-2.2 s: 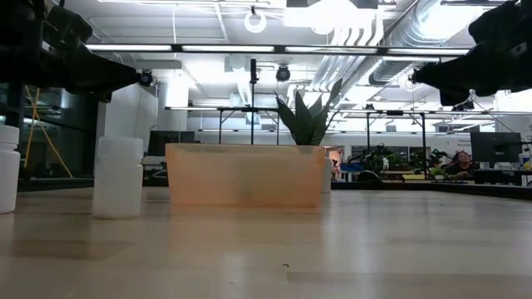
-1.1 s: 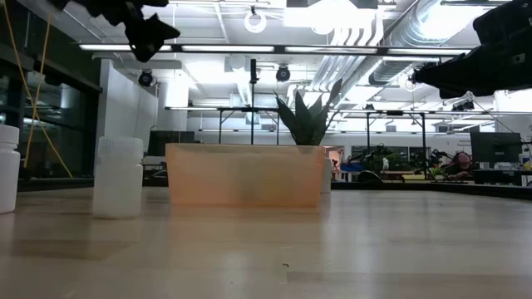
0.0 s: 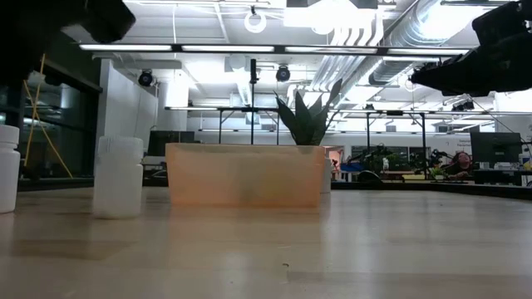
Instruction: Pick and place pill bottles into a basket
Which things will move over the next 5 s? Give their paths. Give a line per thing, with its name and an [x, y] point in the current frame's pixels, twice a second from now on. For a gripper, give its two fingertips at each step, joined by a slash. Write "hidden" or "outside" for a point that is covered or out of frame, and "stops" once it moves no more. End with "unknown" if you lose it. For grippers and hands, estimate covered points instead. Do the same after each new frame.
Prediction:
white pill bottle: [3, 169] [3, 169] [3, 169] [5, 166] [10, 152] [15, 137] [144, 85] [219, 100] [229, 139] hidden hidden
robot's left gripper: outside/[15, 79] outside outside outside outside outside [138, 57]/[135, 43] [221, 97]/[227, 89] [213, 147]/[219, 144] [206, 153]/[209, 151] [218, 99]/[218, 93]

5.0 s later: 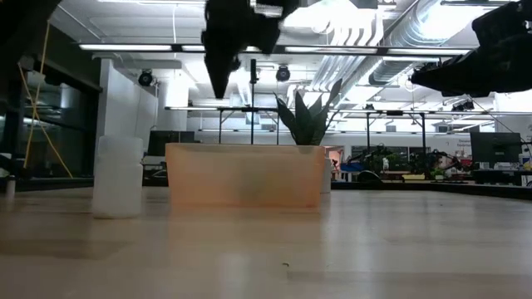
white pill bottle: [118, 178] [118, 178] [118, 178] [119, 173] [123, 151] [128, 130] [205, 117] hidden hidden hidden hidden
robot's left gripper: [218, 99]/[218, 93] [200, 49]/[187, 37] [143, 122]/[109, 118] [127, 174]/[93, 182] [132, 176]/[106, 181] [143, 135]/[114, 131] [224, 108]/[216, 106] [226, 145]/[225, 142] [229, 171]/[227, 171] [227, 171]/[227, 172] [219, 145]/[219, 144]

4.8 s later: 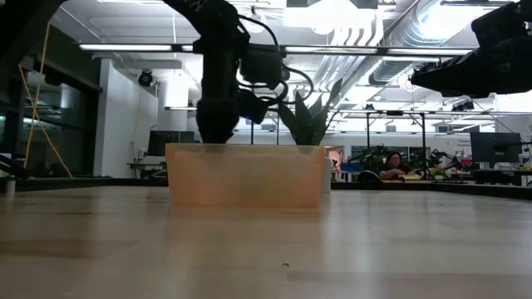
robot's left gripper: [218, 169]/[216, 170] [256, 95]/[258, 89] [193, 59]/[187, 52] [123, 28]/[120, 24] [113, 43]/[108, 41] [134, 60]/[132, 58] [135, 74]/[134, 73] [132, 78]/[130, 76] [137, 81]/[132, 78] stops
robot's right gripper: [414, 82]/[412, 82] [414, 82]/[413, 82] [414, 82]/[413, 82] [414, 80]/[413, 81] [418, 76]/[417, 76] [418, 73]/[417, 73] [421, 66]/[421, 66] [422, 69]/[422, 69] stops

